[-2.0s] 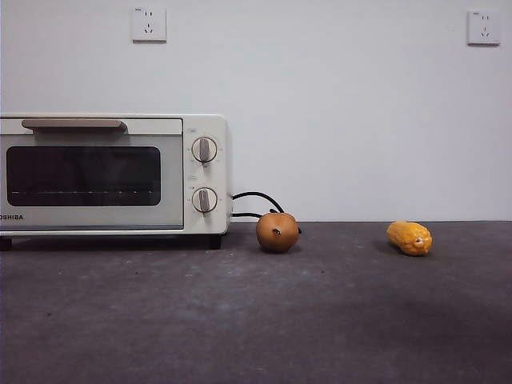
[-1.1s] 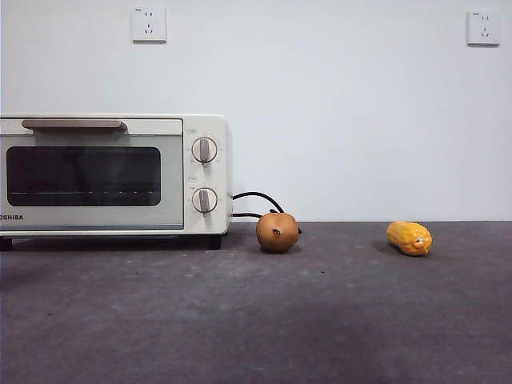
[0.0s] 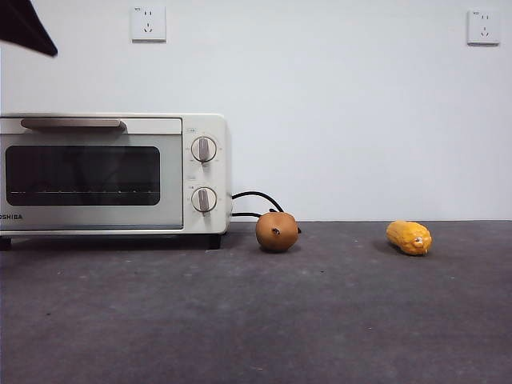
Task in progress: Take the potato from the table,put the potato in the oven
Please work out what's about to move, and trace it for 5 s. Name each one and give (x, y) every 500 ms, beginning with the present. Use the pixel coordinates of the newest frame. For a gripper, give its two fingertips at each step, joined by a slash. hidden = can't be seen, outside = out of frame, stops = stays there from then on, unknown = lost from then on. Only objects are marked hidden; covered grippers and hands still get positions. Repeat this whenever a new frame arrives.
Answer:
oven door with glass window: (90, 173) (90, 173) (90, 173) (90, 173) (90, 173) (89, 173) (88, 173) (86, 176) (82, 195) (81, 205) (77, 231)
left gripper: (54, 56)/(57, 53) (27, 89)/(30, 86) (35, 110)/(38, 107) (41, 114)/(44, 112) (50, 119)/(54, 117) (48, 121)/(52, 119) (34, 124)/(38, 122) (14, 130)/(18, 128) outside outside outside

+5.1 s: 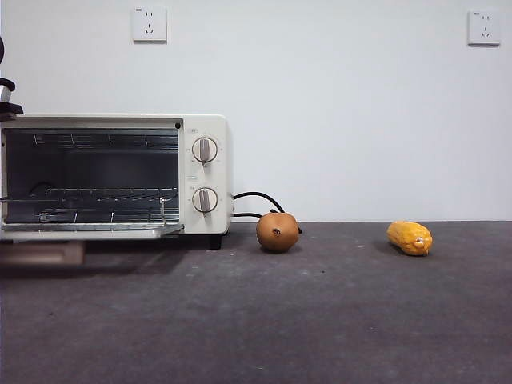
brown potato: (277, 232) (277, 232) (277, 232) (277, 232) (277, 232) (277, 232) (277, 232) (277, 232) (280, 232) (292, 194) (264, 100)
right gripper: outside outside outside (252, 81)/(310, 108) (241, 162)/(295, 178) (248, 201)/(301, 214) (248, 215)/(300, 227) (253, 221)/(304, 233) (260, 229)/(302, 237) (271, 193)/(314, 196) (242, 96)/(287, 104)

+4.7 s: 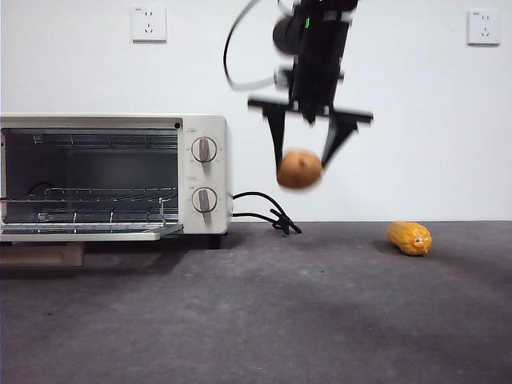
brown potato: (299, 169) (241, 57) (171, 14) (122, 67) (93, 110) (99, 124) (104, 144) (114, 161) (117, 165) (119, 174) (119, 174)
right gripper: (278, 169)/(322, 169) (220, 51)/(265, 63) (146, 3)/(200, 21) (95, 59)/(151, 75) (65, 104)/(122, 118) (72, 118)/(126, 132) (79, 138)/(129, 152) (90, 158)/(138, 169) (94, 162)/(141, 173) (96, 171)/(142, 182) (95, 171)/(142, 182)

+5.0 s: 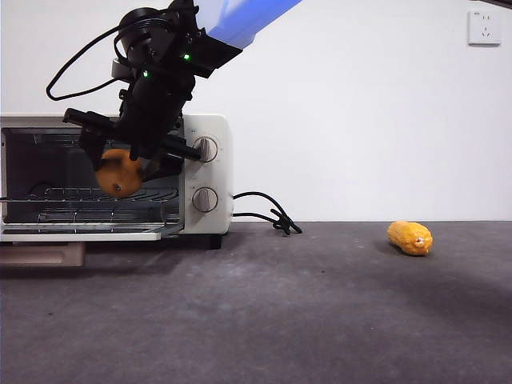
brown potato: (119, 174) (112, 176) (108, 177) stops
right gripper: (95, 171)/(142, 182) (90, 160)/(152, 175) (93, 121)/(161, 136) (102, 68)/(168, 80) outside outside outside outside outside outside outside

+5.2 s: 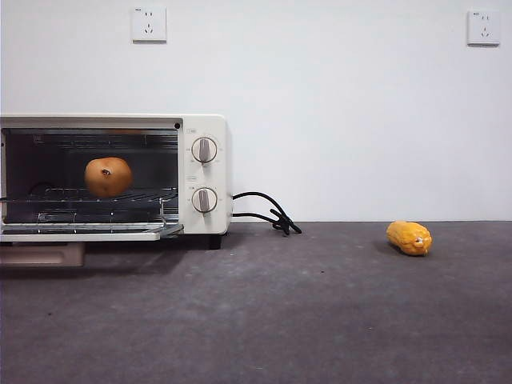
brown potato: (108, 177) (108, 177) (108, 177) (110, 173) (115, 166) (122, 166) (127, 173) (121, 174) stops
oven door with glass window: (76, 236) (76, 236) (76, 235) (78, 223) (82, 196) (87, 175) (90, 173) stops

